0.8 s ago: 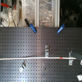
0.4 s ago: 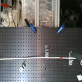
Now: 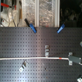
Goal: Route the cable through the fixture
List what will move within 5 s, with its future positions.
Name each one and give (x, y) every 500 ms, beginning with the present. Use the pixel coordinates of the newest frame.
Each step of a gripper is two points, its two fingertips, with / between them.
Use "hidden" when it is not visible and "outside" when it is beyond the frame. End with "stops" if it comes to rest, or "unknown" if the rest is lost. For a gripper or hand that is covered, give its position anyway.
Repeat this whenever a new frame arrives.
white cable with red mark: (40, 58) (39, 58) (38, 59) (36, 59) (34, 58) (31, 58) (31, 57) (32, 58) stops
robot gripper: outside outside (77, 61)/(77, 62) (73, 60)/(72, 62) (68, 59)/(68, 61) (63, 59)/(62, 60) (62, 60)/(62, 62) (63, 62)/(62, 64) (63, 63)/(63, 65) (63, 62)/(63, 64) (63, 61)/(62, 63)

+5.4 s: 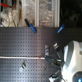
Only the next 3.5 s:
white cable with red mark: (32, 58) (32, 58) (32, 58) (31, 58) (31, 58) (30, 58) (29, 58) (29, 58)
robot gripper: (63, 60)/(62, 62) (63, 60)/(63, 62) (63, 59)/(63, 61) (63, 58)/(63, 60) (62, 57)/(62, 59) (61, 58)/(61, 59) (58, 58)/(58, 60) (58, 60)/(57, 62)

